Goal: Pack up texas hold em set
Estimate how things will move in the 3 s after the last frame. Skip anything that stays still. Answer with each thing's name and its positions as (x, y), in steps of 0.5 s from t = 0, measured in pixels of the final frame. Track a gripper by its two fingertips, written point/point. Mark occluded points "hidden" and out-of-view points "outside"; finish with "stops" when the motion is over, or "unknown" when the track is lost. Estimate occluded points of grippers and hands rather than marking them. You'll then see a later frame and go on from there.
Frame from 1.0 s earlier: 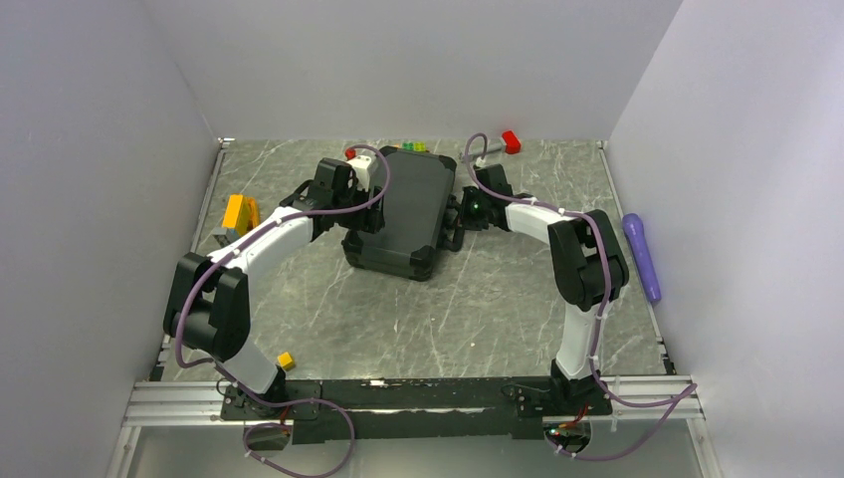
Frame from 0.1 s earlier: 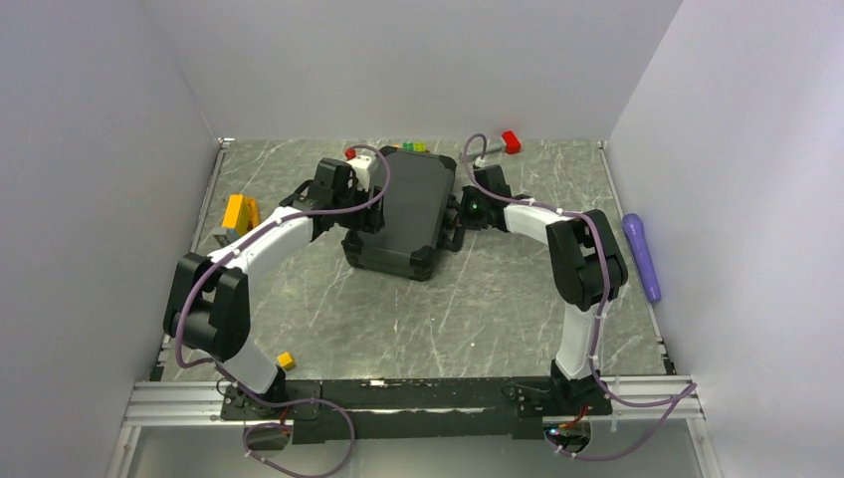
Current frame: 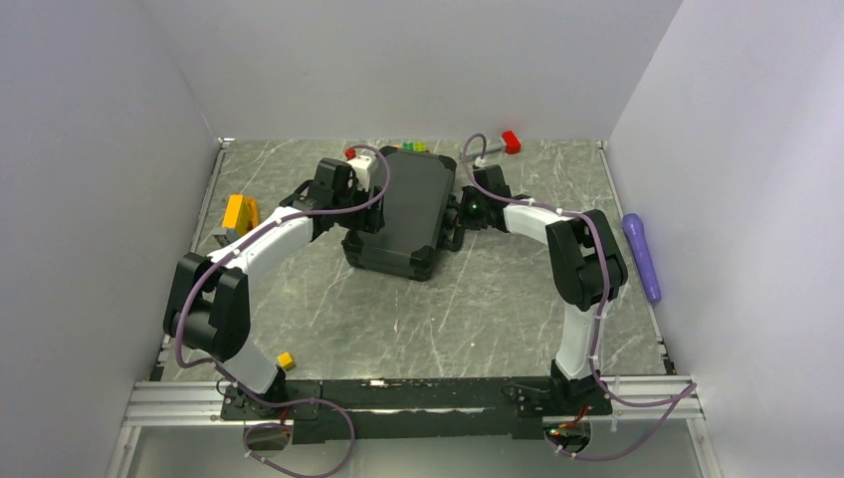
robot's left gripper: (360, 218)/(384, 224) (361, 218)/(385, 224) (361, 218)/(385, 224) (360, 218)/(385, 224) (346, 201)/(378, 209) (305, 192)/(341, 197) (271, 202)/(313, 209)
robot's right gripper: (452, 225)/(452, 225) (452, 225)/(452, 225) (449, 227)/(449, 227) (448, 228)/(448, 228) (453, 222)/(455, 222) (510, 201)/(521, 205) (543, 201)/(560, 205)

